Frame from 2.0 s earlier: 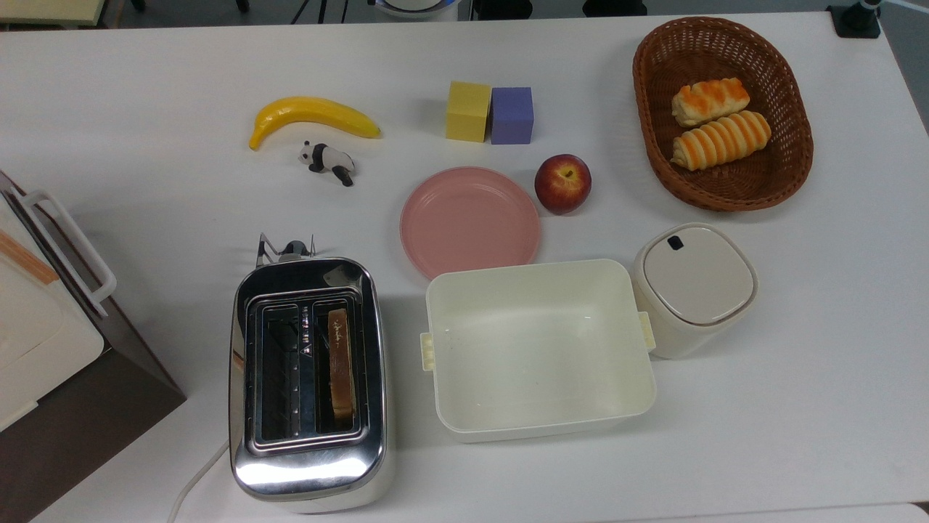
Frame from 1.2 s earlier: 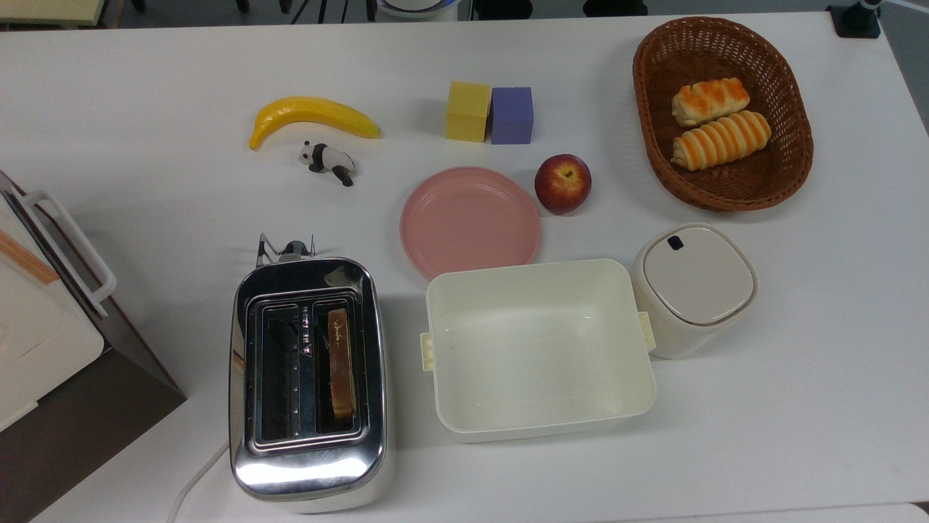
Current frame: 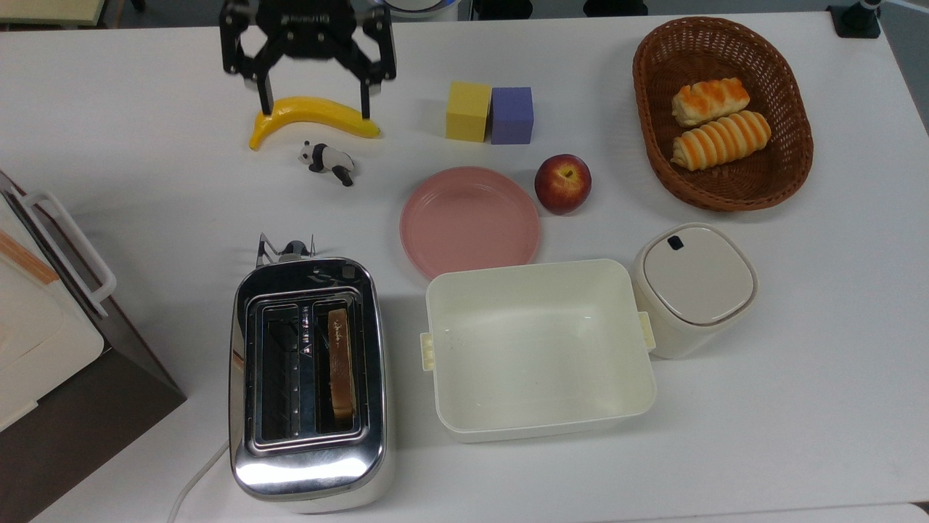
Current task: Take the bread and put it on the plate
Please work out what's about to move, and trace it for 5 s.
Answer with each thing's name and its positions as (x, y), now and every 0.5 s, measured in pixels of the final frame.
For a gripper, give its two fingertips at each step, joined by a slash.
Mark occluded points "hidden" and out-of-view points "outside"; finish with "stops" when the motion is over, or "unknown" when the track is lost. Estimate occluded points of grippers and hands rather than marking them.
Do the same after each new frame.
slice of bread: (341, 366) (341, 366) (341, 366) (341, 366) (341, 366) (341, 366) (332, 369) (322, 366) (316, 283) (339, 201) (402, 174)
gripper: (273, 108)/(362, 112) (263, 191)/(353, 194) (281, 235)/(370, 239) (270, 290)/(360, 294) (284, 308)/(373, 309) (287, 330)/(374, 330) (309, 341)/(333, 341) (312, 340)/(322, 340) (302, 262)/(312, 263) (326, 138)/(336, 139) (414, 139)/(422, 139)

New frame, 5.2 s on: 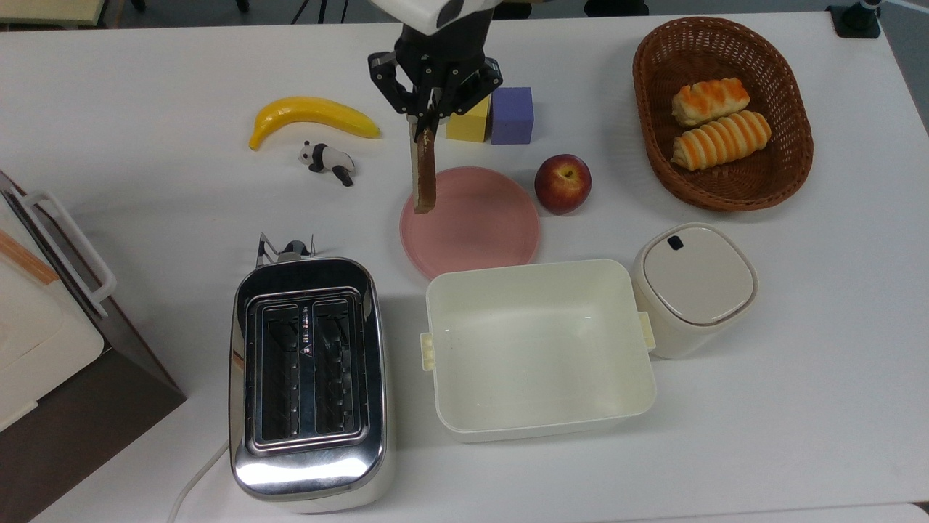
slice of bread: (424, 164) (444, 164) (445, 173) (441, 176) (438, 178) (439, 180) (463, 211) (478, 224) stops
gripper: (418, 137)/(426, 137) (444, 146)/(451, 146) (445, 159)/(452, 158) (443, 160)/(450, 160) (441, 165)/(448, 165) (441, 166)/(451, 165) (420, 163)/(475, 160) (408, 157)/(476, 155) outside/(374, 14) outside/(314, 6) outside/(327, 5)

